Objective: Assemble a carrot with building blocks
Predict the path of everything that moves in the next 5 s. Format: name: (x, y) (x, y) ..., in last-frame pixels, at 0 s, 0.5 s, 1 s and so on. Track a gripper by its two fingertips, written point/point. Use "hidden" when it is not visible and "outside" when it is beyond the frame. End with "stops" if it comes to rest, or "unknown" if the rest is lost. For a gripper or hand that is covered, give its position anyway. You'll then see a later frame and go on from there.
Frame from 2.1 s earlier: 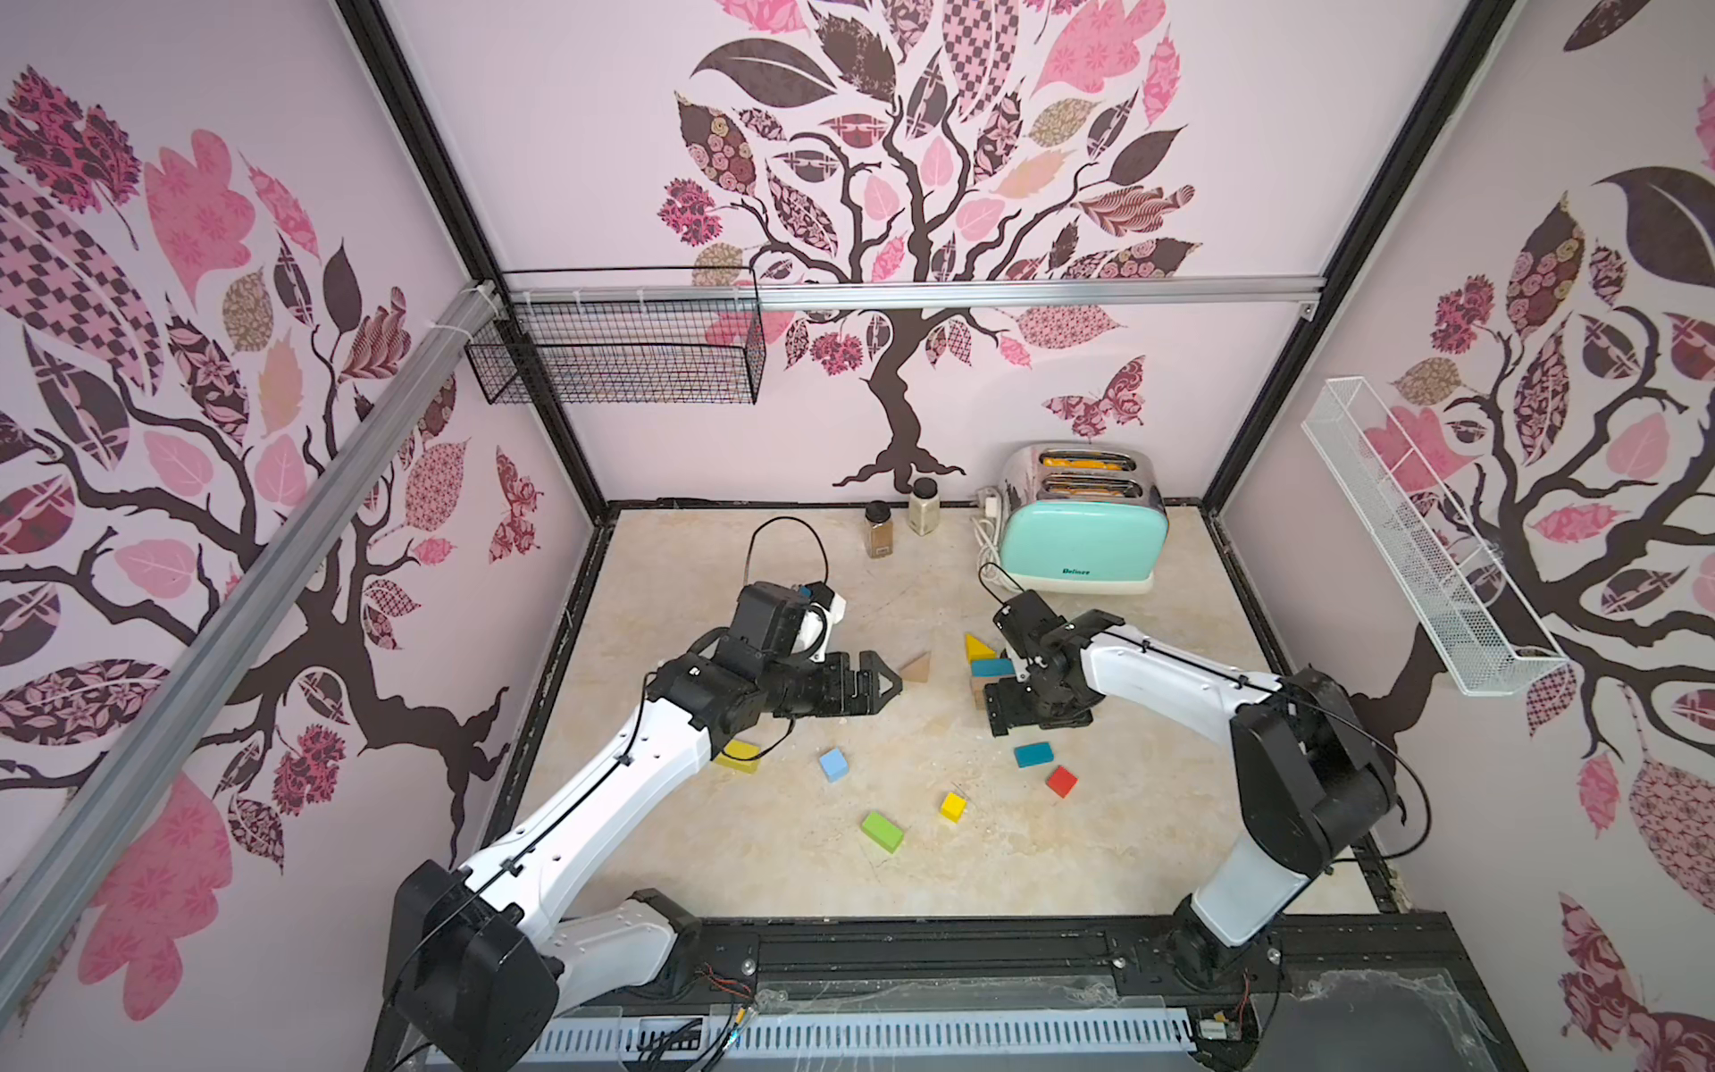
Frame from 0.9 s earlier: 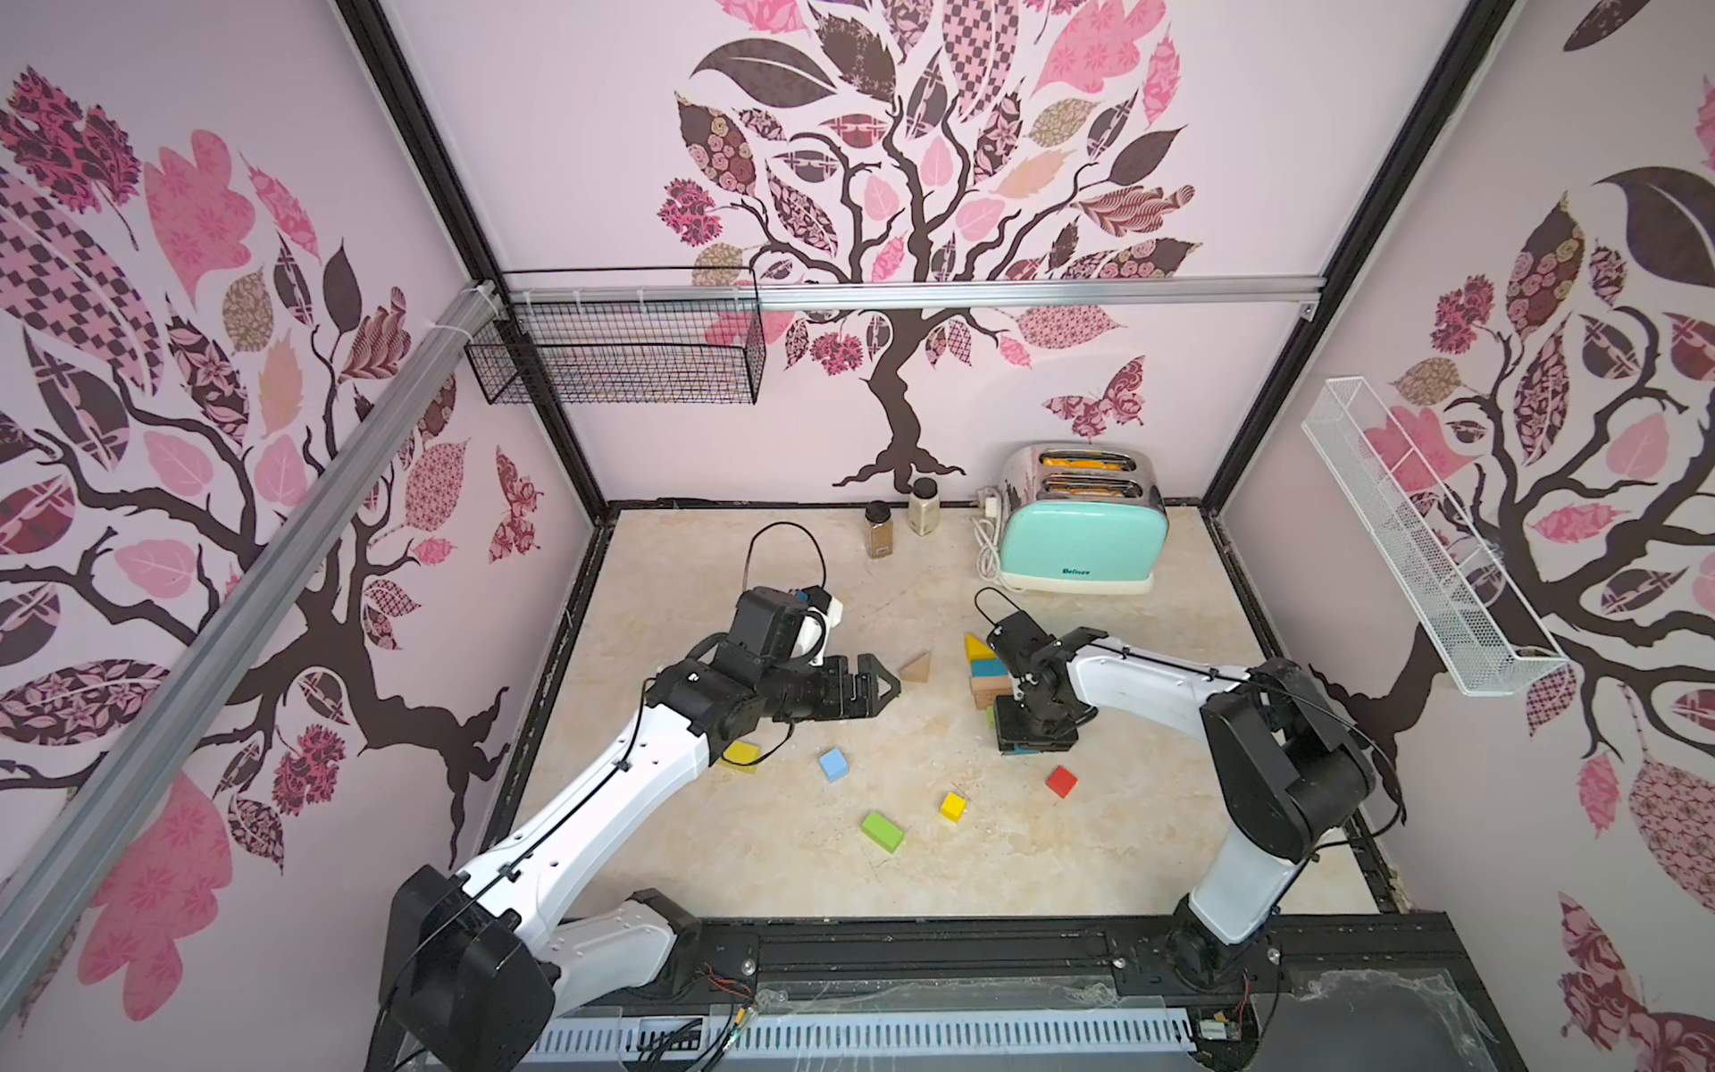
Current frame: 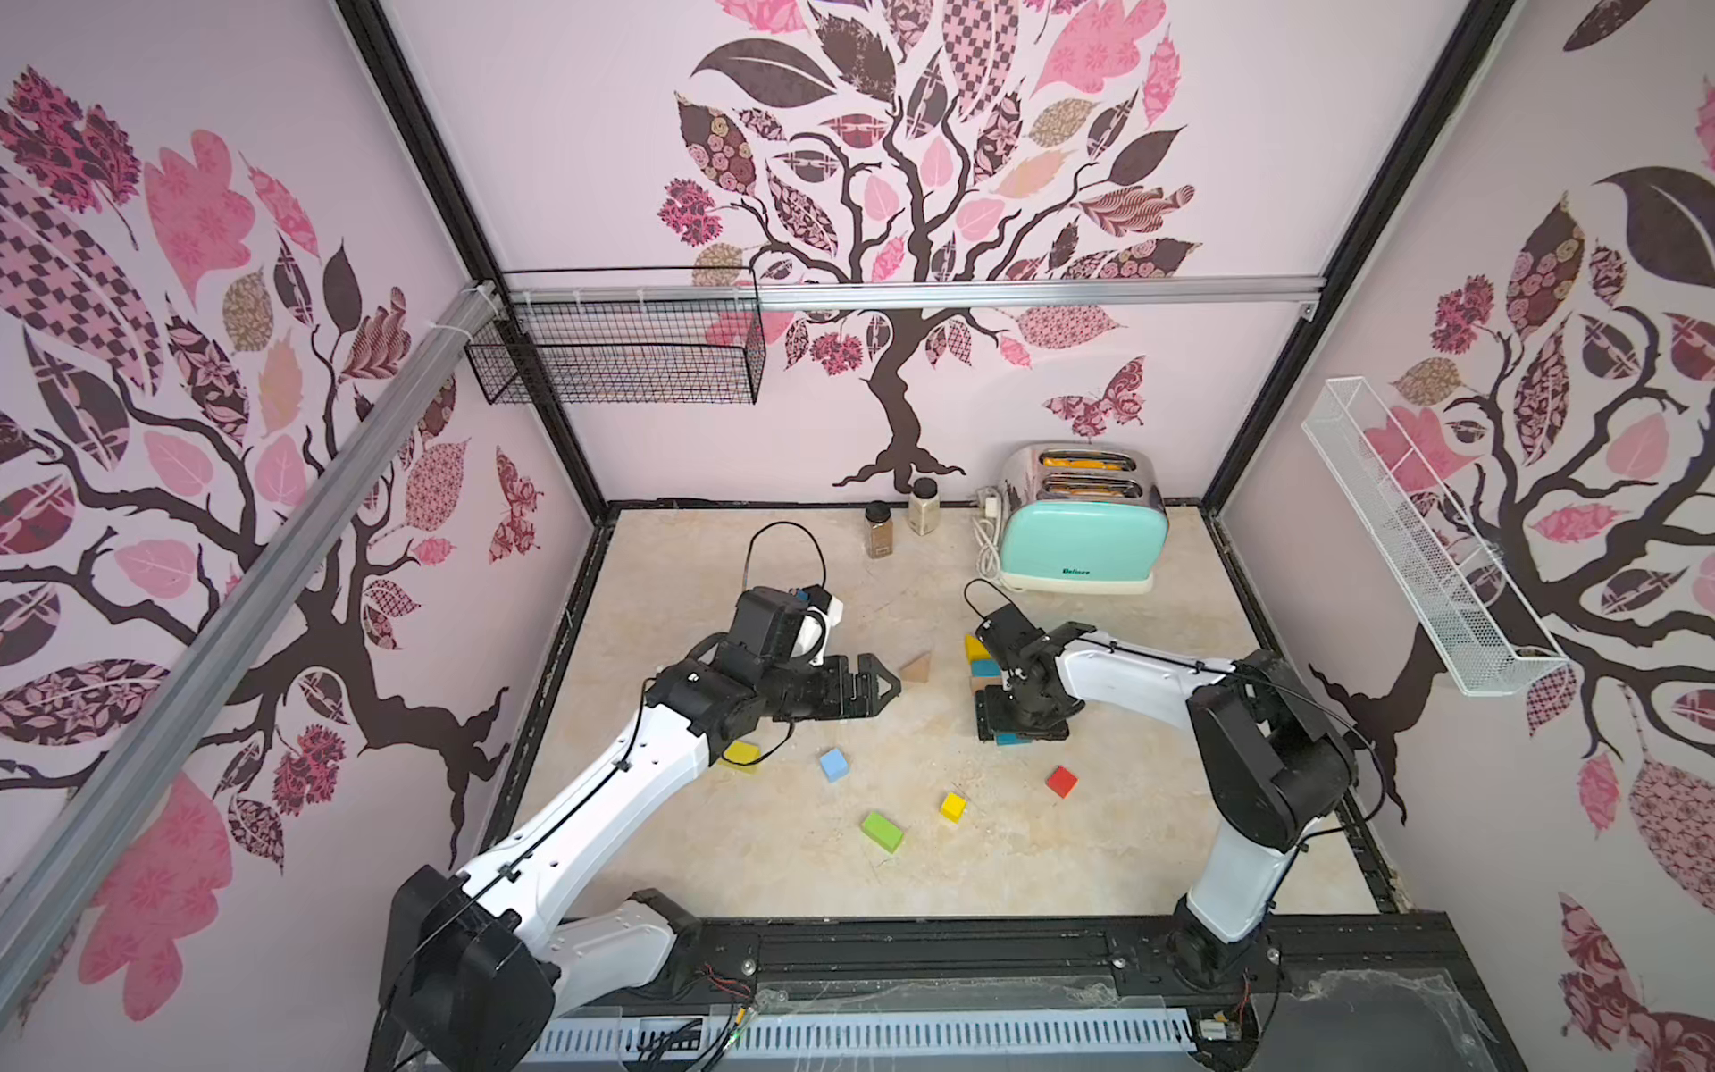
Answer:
red cube: (1061, 780) (1061, 780) (1061, 780) (1059, 782) (1054, 787) (1040, 777) (1024, 759) (1015, 753) stops
robot's right gripper: (984, 734)/(1034, 734) (1007, 748)/(1061, 740) (1023, 777)/(1079, 768) (1022, 789)/(1068, 784) (1035, 792)/(1061, 791) (1019, 773)/(1041, 773) (1007, 760)/(1029, 759) (1005, 755)/(1025, 754) stops

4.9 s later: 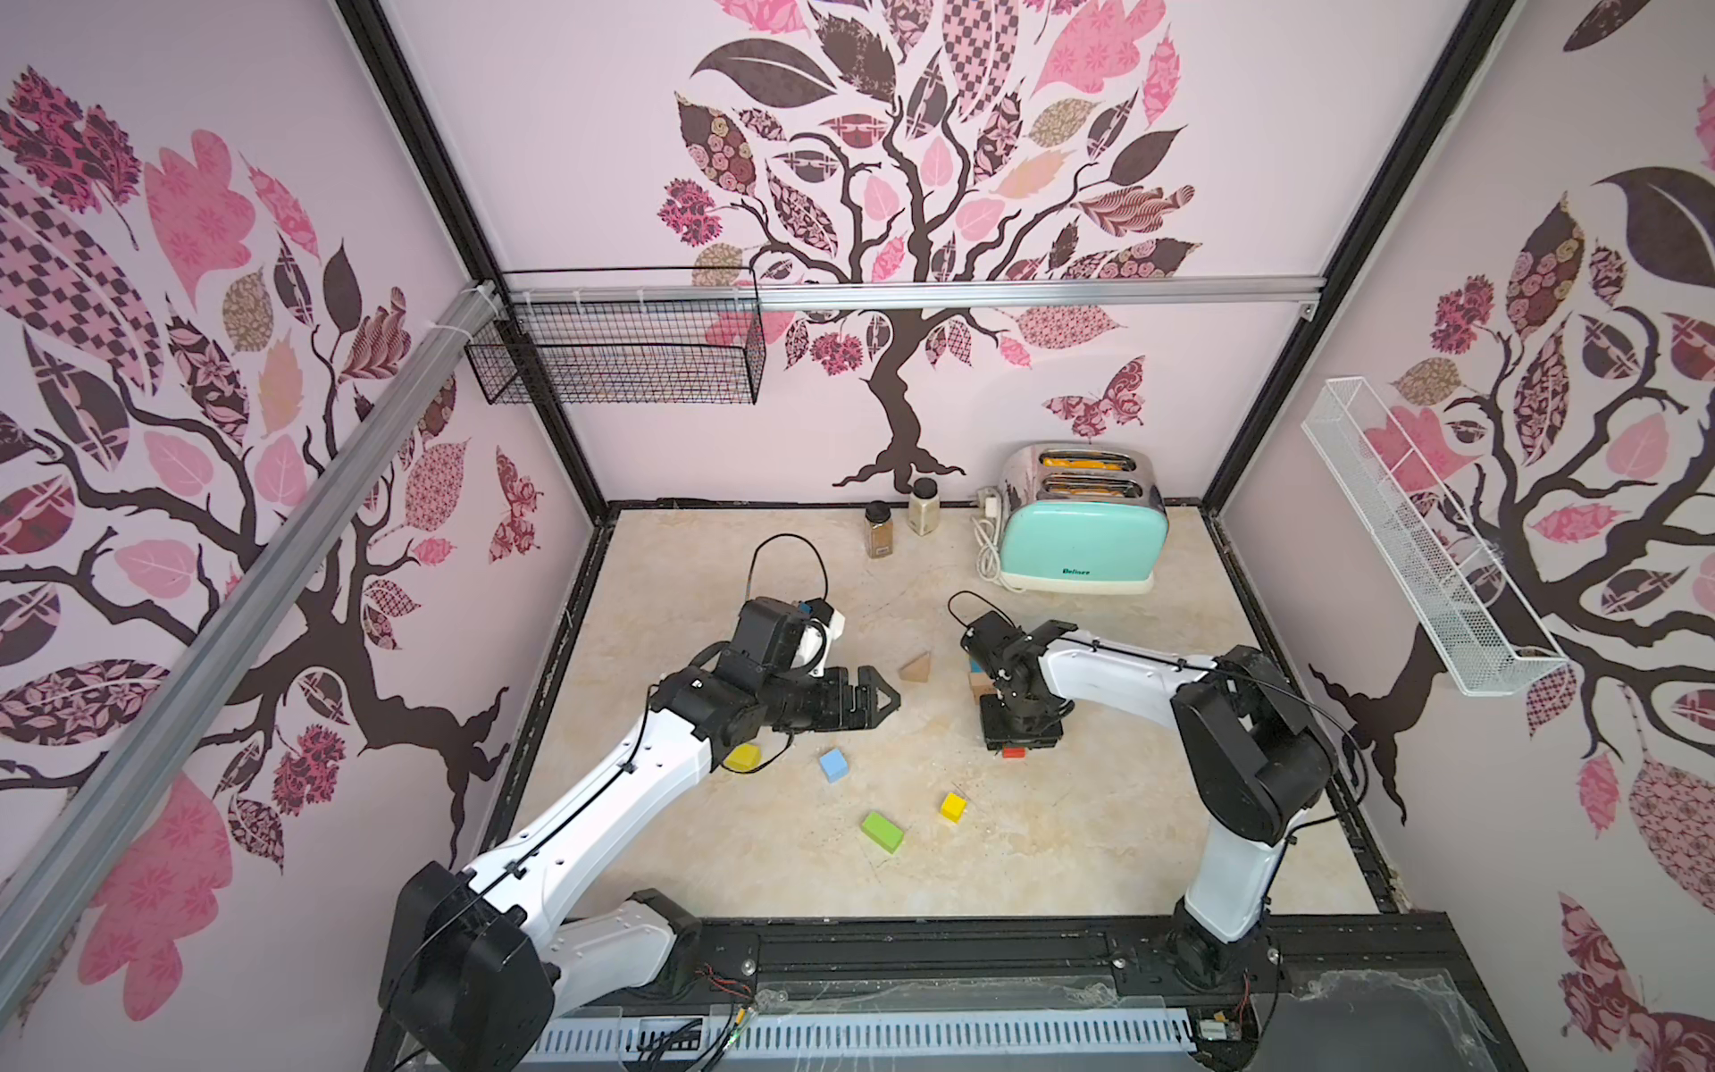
robot's right gripper: (996, 747)/(1028, 745) (996, 747)/(1023, 746) (997, 746)/(1038, 745) (983, 731)/(1040, 728) (985, 726)/(1041, 725) (1054, 700)/(1061, 702) (1034, 707)/(1041, 708) (1026, 706)/(1032, 708) (1022, 707)/(1027, 708) (1027, 706)/(1040, 709) (1025, 702)/(1043, 705)

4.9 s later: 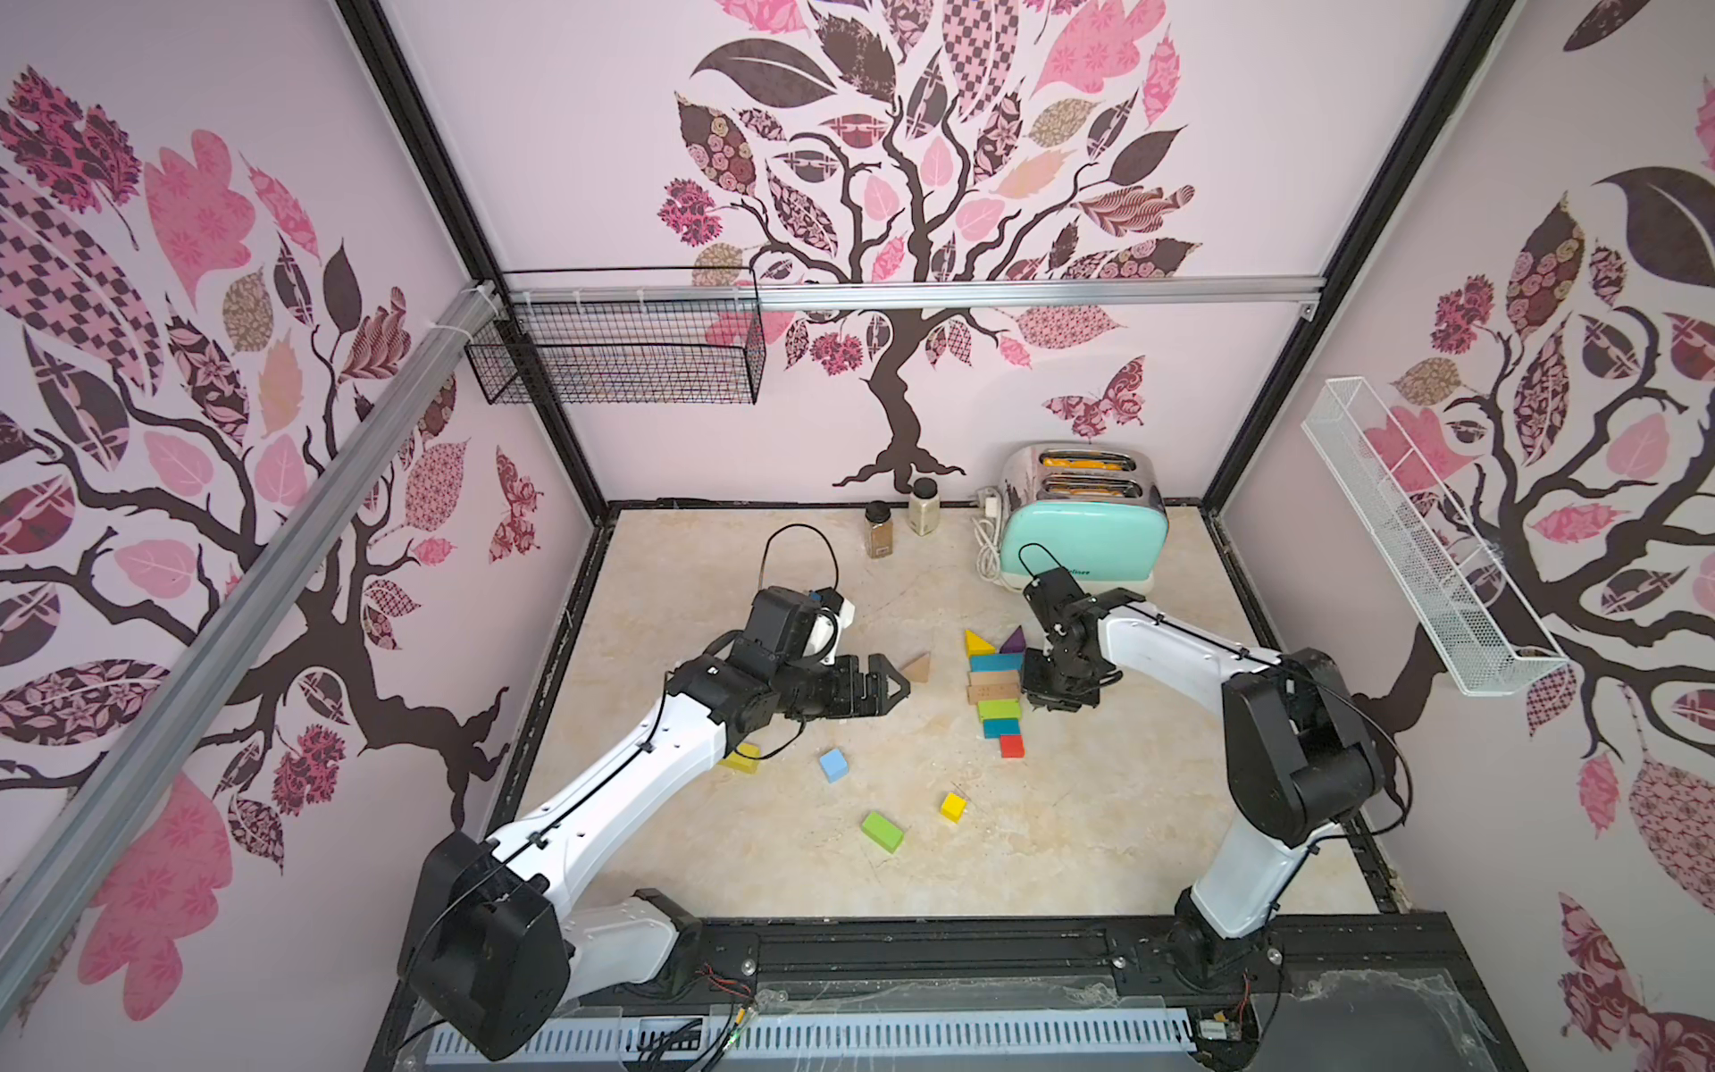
robot's right gripper: (1032, 703)/(1046, 706) (994, 740)/(1026, 742) (997, 757)/(1026, 758) (993, 756)/(1013, 756) (993, 755)/(1013, 755) (994, 755)/(1014, 755) (994, 754)/(1015, 755) (984, 752)/(1022, 752) (1012, 644)/(1052, 650) (1014, 627)/(1045, 634) (1042, 651)/(1052, 653)

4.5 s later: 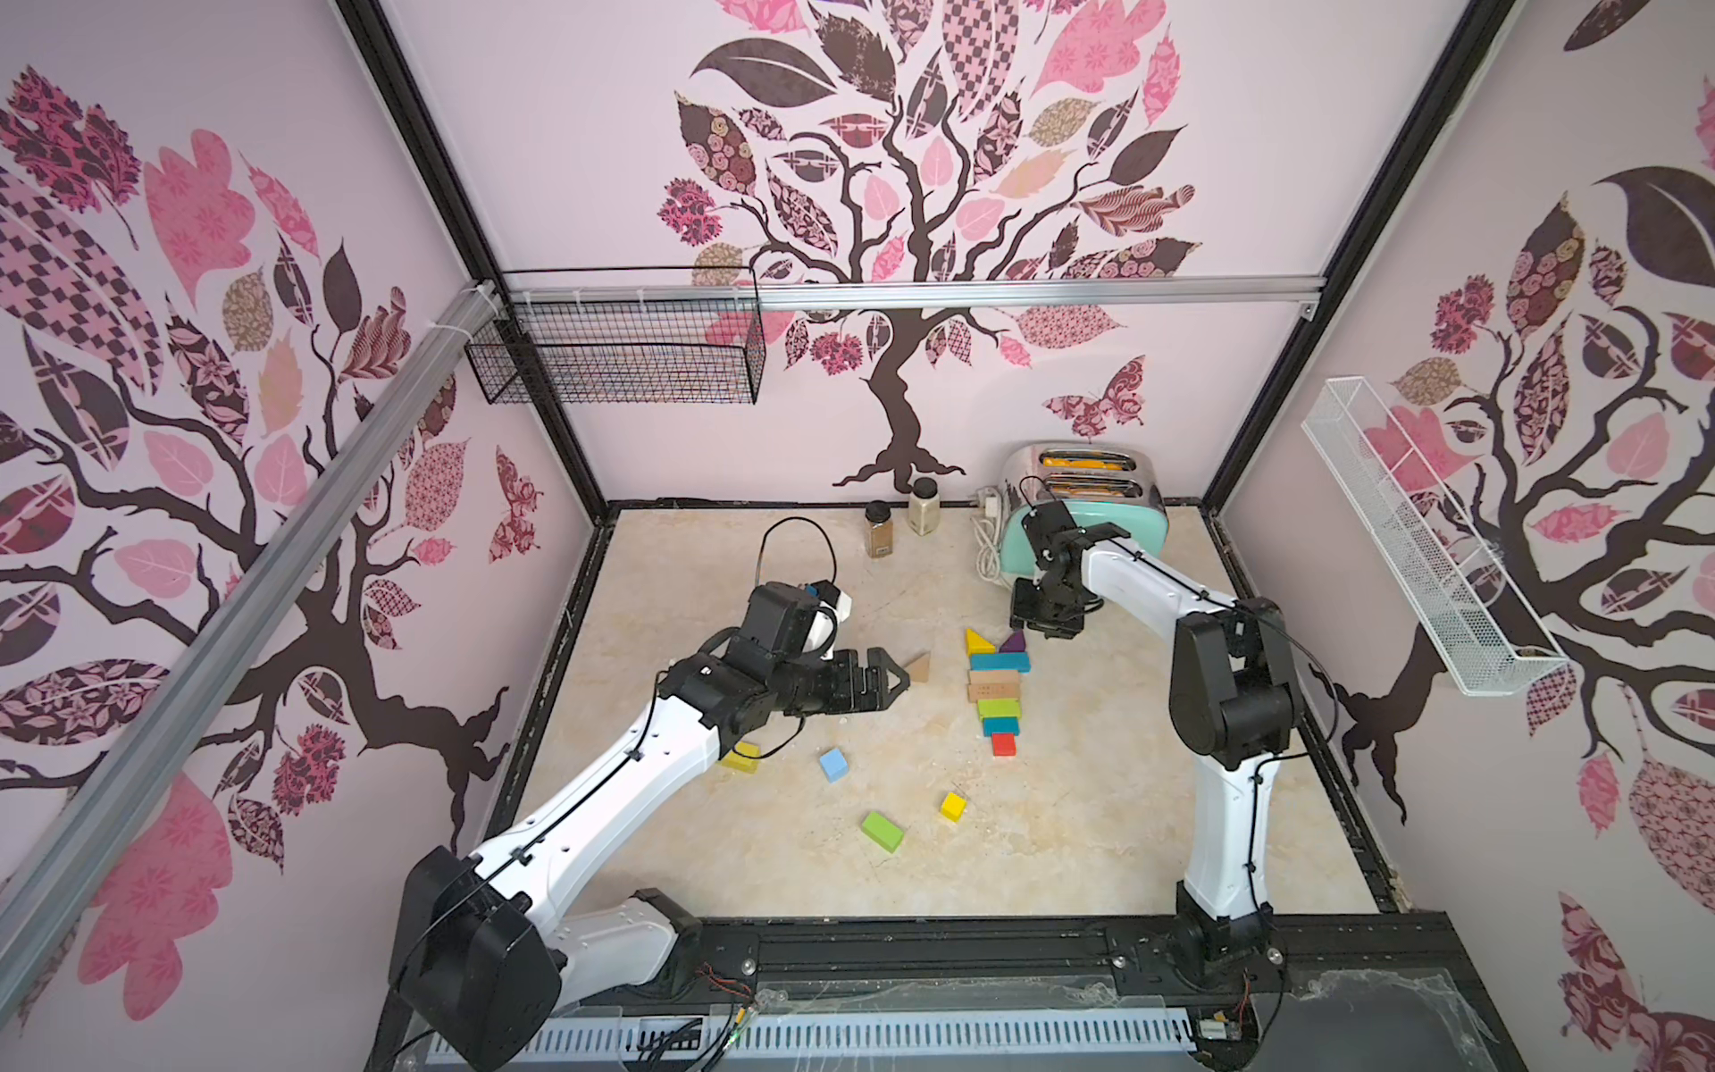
robot's right gripper: (1014, 627)/(1045, 634) (1042, 651)/(1052, 653) (1034, 658)/(1042, 660) (1029, 666)/(1036, 668) (1023, 665)/(1031, 667) (1035, 666)/(1044, 669) (1036, 635)/(1048, 638) (1032, 643)/(1043, 646) (1027, 636)/(1040, 640) stops

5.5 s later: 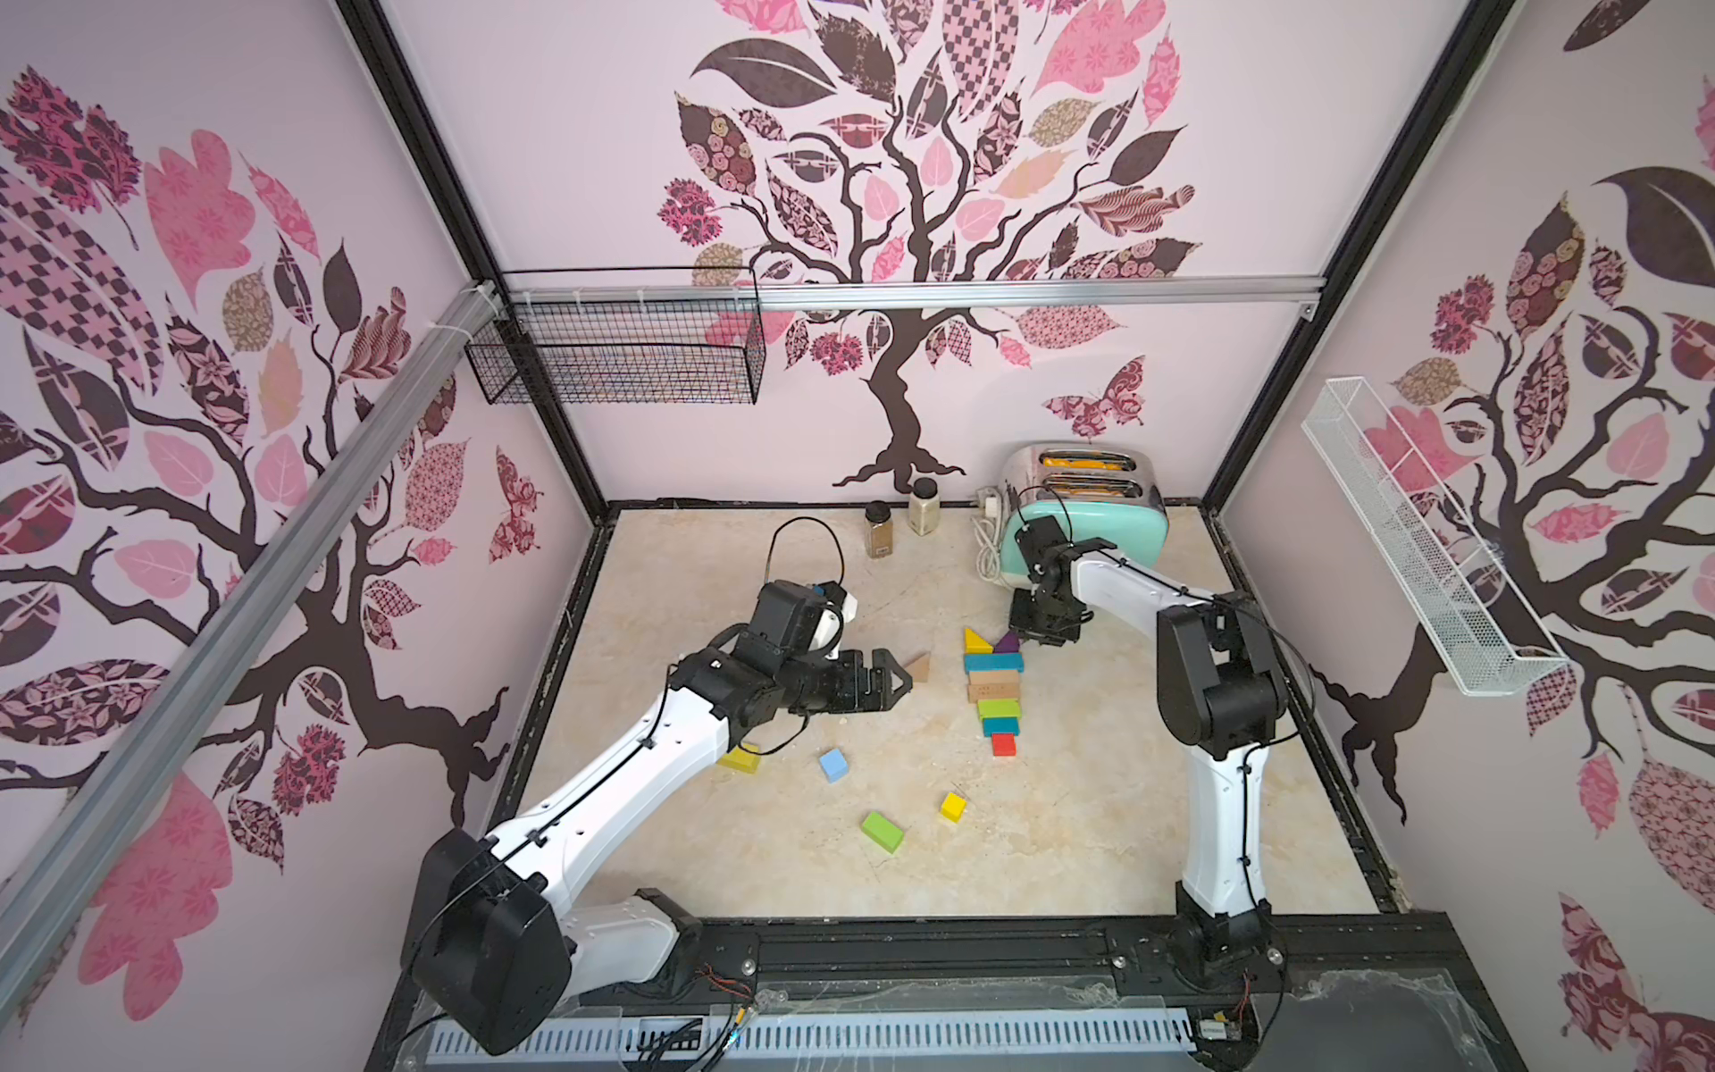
robot's left gripper: (853, 690)/(911, 685) (845, 679)/(902, 674) (831, 680)/(889, 673) (831, 683)/(889, 676) (833, 684)/(891, 676) (833, 682)/(891, 674) (824, 676)/(882, 665) (803, 647)/(862, 629) (803, 654)/(859, 638) (747, 666)/(805, 639) (699, 671)/(759, 651)
robot's right gripper: (1022, 636)/(1039, 639) (1008, 634)/(1027, 635) (947, 696)/(963, 694) (949, 700)/(965, 698) (949, 696)/(965, 694) (950, 698)/(966, 695) (935, 680)/(961, 676) (941, 654)/(1006, 648) stops

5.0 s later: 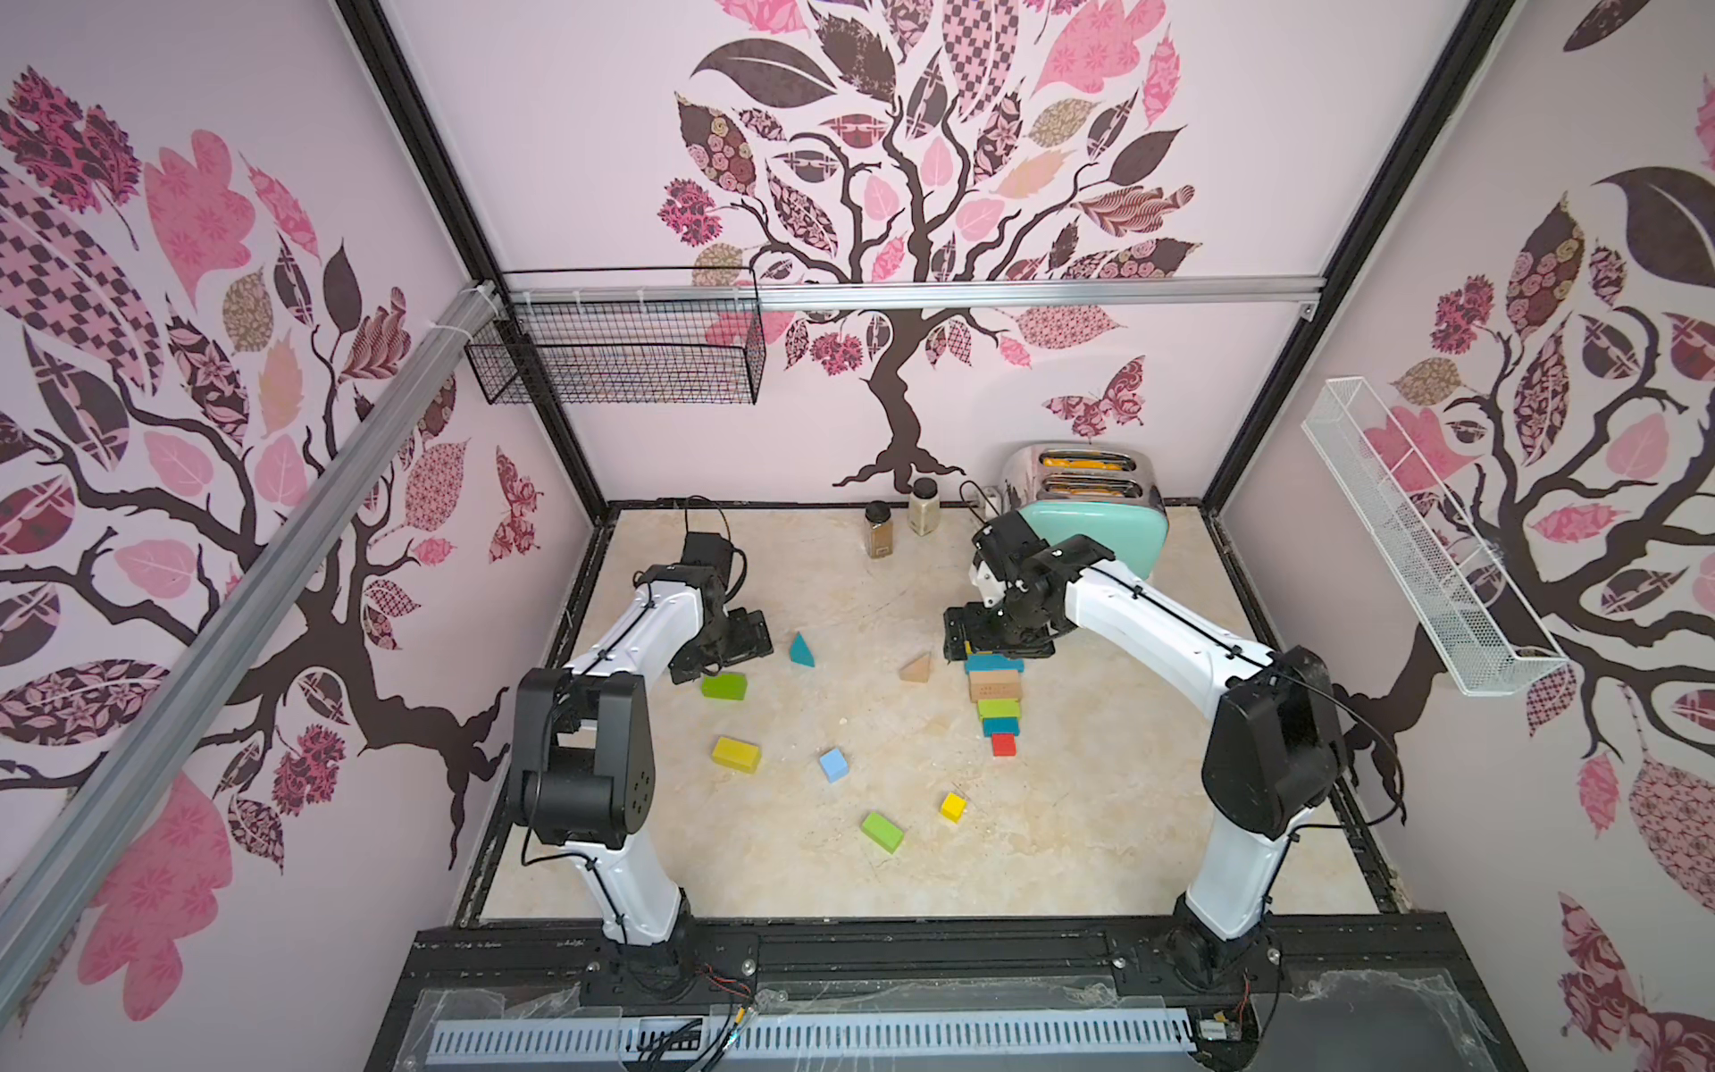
green rectangular block: (724, 683) (724, 683) (724, 683) (752, 675) (780, 667) (844, 690) stops
robot's left gripper: (699, 671)/(759, 651) (699, 683)/(754, 675) (690, 690)/(749, 680) (701, 685)/(741, 678) (755, 670)/(795, 662) (820, 695)/(858, 691) (823, 685)/(874, 682) (810, 669)/(872, 663) (780, 672)/(842, 658) (775, 680)/(837, 666) (770, 687)/(833, 674)
robot's right gripper: (946, 654)/(1007, 652) (948, 661)/(1008, 659) (948, 663)/(1008, 662) (947, 667)/(1008, 666) (945, 660)/(1006, 659) (941, 634)/(999, 635) (937, 636)/(994, 638) (925, 629)/(968, 632) (898, 661)/(942, 666) (892, 662)/(925, 670) (880, 660)/(905, 670)

